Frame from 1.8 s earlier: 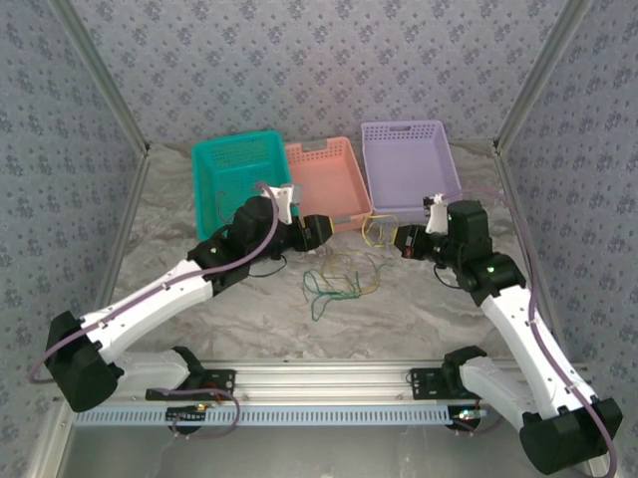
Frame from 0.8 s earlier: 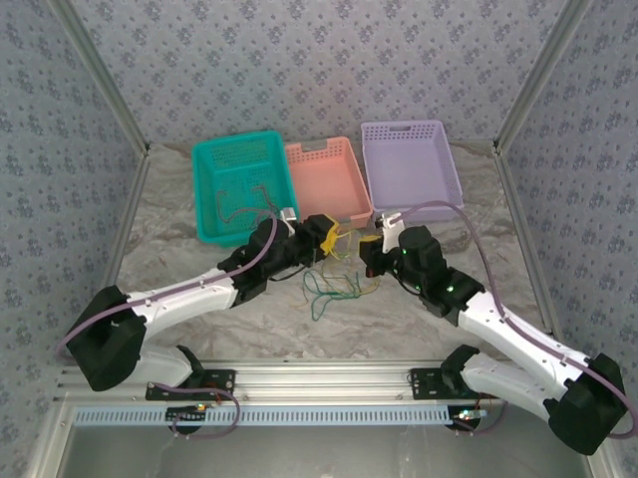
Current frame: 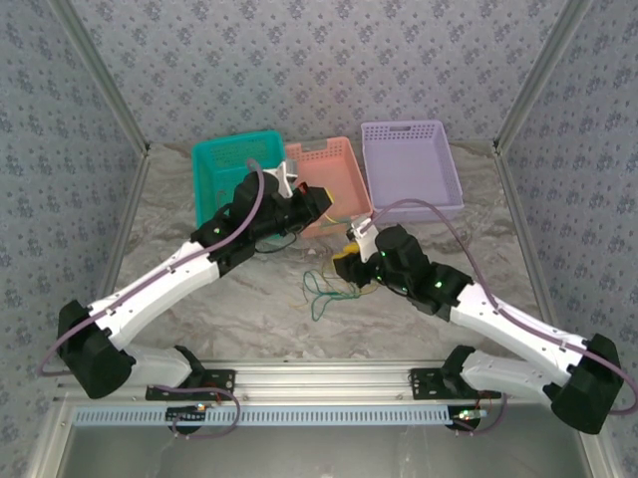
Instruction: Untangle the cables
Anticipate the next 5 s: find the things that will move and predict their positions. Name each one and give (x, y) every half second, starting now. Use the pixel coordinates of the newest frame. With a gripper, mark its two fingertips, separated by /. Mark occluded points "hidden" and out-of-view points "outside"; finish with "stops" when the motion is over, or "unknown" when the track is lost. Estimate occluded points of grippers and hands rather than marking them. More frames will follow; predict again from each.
twisted yellow-green cable: (339, 227) (336, 230) (334, 233) (338, 236) (342, 238) (338, 237) (322, 233) (306, 229) (292, 231) (279, 233) (257, 206)
robot's left gripper: (332, 198)/(332, 198) (337, 206)/(338, 206) (344, 211)/(344, 210) (304, 212)/(326, 206) (311, 239)/(330, 244) (328, 233)/(334, 235) (268, 193)/(268, 193) (249, 179)/(249, 179) (246, 155)/(246, 155) (225, 183)/(225, 183) (192, 169)/(192, 168)
robot's right gripper: (335, 257)/(345, 250) (341, 249)/(361, 233) (331, 237)/(343, 227) (345, 225)/(345, 224) (344, 239)/(344, 238) (342, 241)/(343, 241) (350, 267)/(350, 266) (344, 271)/(345, 270) (332, 271)/(332, 271) (342, 278)/(343, 277) (363, 264)/(403, 260)

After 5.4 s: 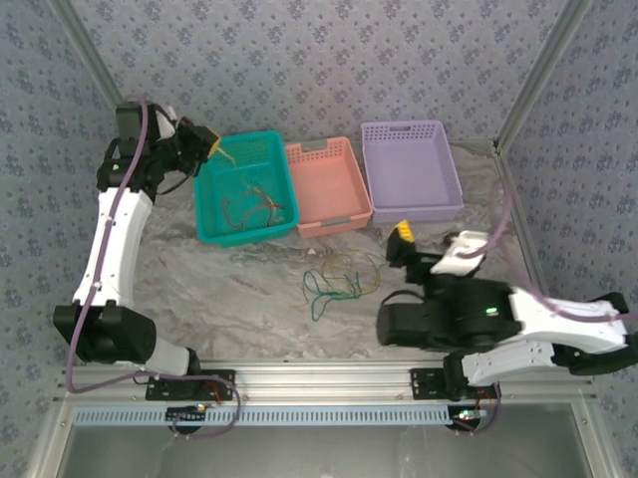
twisted yellow-green cable: (248, 186) (262, 179) (294, 162) (253, 164) (221, 149) (231, 149) (241, 149) (254, 144) (267, 142) (285, 130) (310, 120)
red cable: (253, 209) (256, 211) (280, 208) (275, 211) (259, 207) (258, 206) (257, 205) (256, 208) (263, 208) (272, 206) (282, 204)
robot's left gripper: (217, 139)/(217, 139) (252, 121)/(252, 120) (281, 119)/(281, 119) (219, 101)/(219, 101) (155, 65)/(155, 65) (186, 73)/(186, 72) (193, 74)/(193, 74) (226, 81)/(226, 81) (259, 96)/(259, 96) (253, 105)/(264, 91) (218, 173)/(229, 153)
robot's right gripper: (405, 222)/(454, 229) (405, 179)/(439, 192) (339, 169)/(349, 191) (329, 186)/(338, 206) (322, 204)/(335, 220) (282, 219)/(297, 221) (260, 234)/(278, 229) (254, 185)/(281, 175) (260, 149)/(272, 145) (280, 143)/(281, 142) (306, 130)/(307, 130)

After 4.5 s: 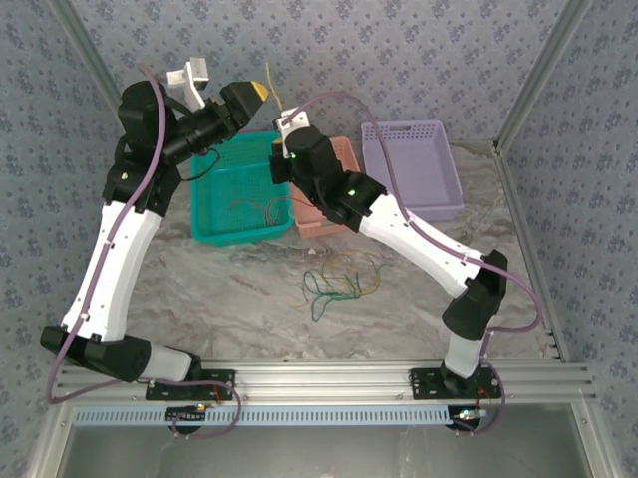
teal basket: (240, 187) (240, 187) (240, 187) (240, 187) (239, 188) (238, 196) (246, 202) (244, 207) (229, 203) (223, 201) (223, 201)
twisted yellow-green cable: (285, 130) (310, 120) (315, 121) (319, 127) (321, 130) (323, 134) (333, 144) (369, 139) (379, 151) (383, 166) (381, 185)
red cable: (272, 206) (282, 204) (286, 202) (289, 204) (292, 203) (289, 203) (285, 214) (267, 221) (249, 224) (240, 226) (253, 233)
robot's left gripper: (253, 104)/(264, 91) (216, 170)/(227, 151) (275, 221)/(277, 191) (283, 204)/(282, 191) (282, 188)/(282, 188) (283, 173)/(283, 173) (285, 184)/(285, 184) (276, 193)/(276, 193) (234, 198)/(234, 197) (210, 203)/(210, 169) (208, 199)/(229, 189)
robot's right gripper: (280, 143)/(281, 143) (306, 130)/(307, 130) (303, 134)/(304, 134) (307, 148)/(308, 148) (308, 152)/(308, 152) (313, 148)/(314, 148) (323, 142)/(323, 142) (359, 140)/(360, 140) (374, 144)/(375, 144) (378, 168)/(379, 168) (381, 176)/(382, 176)

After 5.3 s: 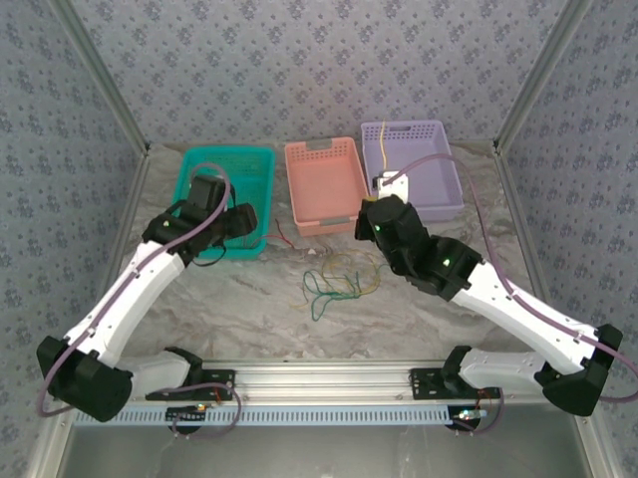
teal basket: (223, 201) (223, 201) (223, 201) (223, 201) (252, 203) (248, 211) (237, 211) (231, 209) (228, 204) (231, 192) (234, 187)
pink basket: (326, 186) (326, 186) (326, 186) (326, 186) (351, 185) (372, 186) stops
purple basket: (411, 171) (411, 171) (411, 171) (411, 171) (430, 171) (448, 171) stops
twisted yellow-green cable: (380, 195) (403, 283) (403, 288) (402, 287) (403, 284) stops
red cable: (260, 237) (260, 237) (253, 235) (244, 233) (248, 228) (254, 211) (247, 217) (235, 231) (229, 235) (235, 219) (238, 213)
robot's left gripper: (223, 223)/(247, 216) (215, 243)/(242, 232) (191, 255)/(212, 235) (202, 261)/(222, 239) (210, 247)/(215, 242) (208, 250)/(211, 246) (206, 261)/(207, 256) (212, 262)/(212, 258) (209, 258)/(209, 254) (228, 238)/(230, 223) (238, 229)/(240, 208)
robot's right gripper: (370, 200)/(371, 200) (411, 257)/(421, 260) (292, 237)/(314, 222) (271, 248)/(281, 234) (270, 236)/(270, 235) (278, 206)/(279, 206) (275, 171)/(276, 171) (247, 204)/(263, 208) (349, 161)/(370, 167) (418, 188)/(435, 195) (399, 174)/(416, 181)

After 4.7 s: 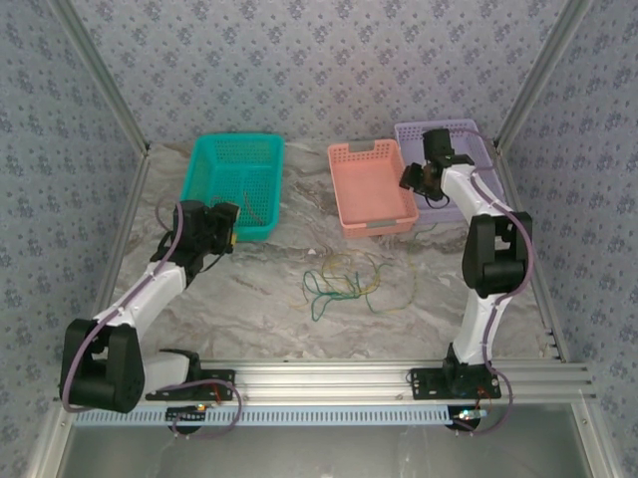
pink basket: (373, 187) (364, 188) (341, 189) (322, 189) stops
purple basket: (450, 170) (442, 174) (422, 180) (405, 184) stops
twisted yellow-green cable: (404, 282) (404, 282) (405, 284) (406, 286) (406, 286) (406, 286) (406, 286) (406, 286) (404, 286) (407, 258) (411, 224)
robot's left gripper: (235, 232)/(237, 211) (237, 231)/(240, 211) (203, 232)/(209, 211) (242, 247)/(258, 233) (301, 288)/(322, 281) (292, 292)/(312, 283) (266, 287)/(284, 278) (266, 287)/(284, 277) (276, 291)/(294, 282) (310, 287)/(328, 280) (303, 274)/(320, 266)
robot's right gripper: (407, 183)/(425, 191) (395, 187)/(410, 191) (364, 198)/(371, 198) (381, 185)/(402, 187) (429, 281)/(444, 290) (379, 308)/(402, 306) (371, 324)/(392, 312) (377, 319)/(388, 312) (372, 303)/(373, 303) (381, 259)/(381, 259) (409, 172)/(409, 172)

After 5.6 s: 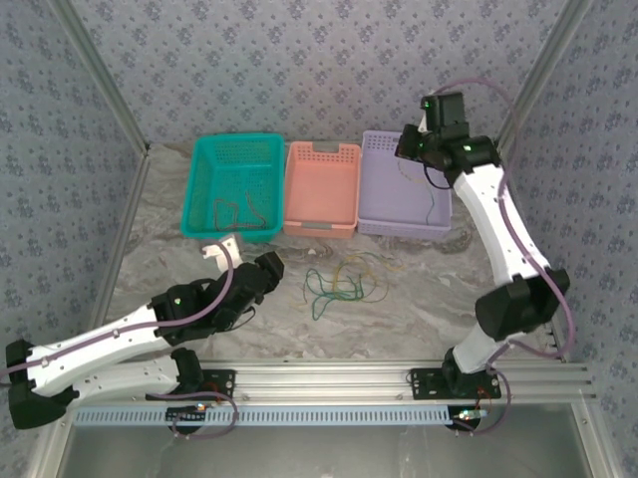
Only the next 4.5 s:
twisted yellow-green cable: (417, 183) (405, 189) (394, 193) stops
green cable: (330, 292) (330, 292) (330, 292) (330, 292) (330, 292) (330, 292) (330, 292) (296, 284) (278, 288) (282, 291)
yellow cable: (351, 273) (351, 273) (351, 273) (351, 273) (351, 273) (351, 273) (351, 273) (319, 267) (302, 276) (306, 273)
thin yellow-green cable: (367, 282) (367, 282) (367, 282) (367, 282) (367, 282) (367, 282) (367, 282) (371, 240) (406, 193) (411, 180)
robot's left gripper: (256, 265)/(275, 257) (254, 267)/(273, 258) (255, 267)/(276, 258) (287, 282)/(304, 279) (295, 292)/(310, 287) (307, 293)/(323, 286) (305, 288)/(305, 288) (245, 284)/(245, 284) (230, 293)/(230, 293) (237, 289)/(237, 289)
robot's right gripper: (408, 142)/(408, 142) (390, 167)/(390, 167) (380, 166)/(400, 172) (374, 229)/(391, 231) (355, 288)/(370, 291) (382, 279)/(399, 284) (386, 278)/(386, 278) (432, 210)/(432, 211) (460, 142)/(460, 143) (505, 90)/(505, 91)

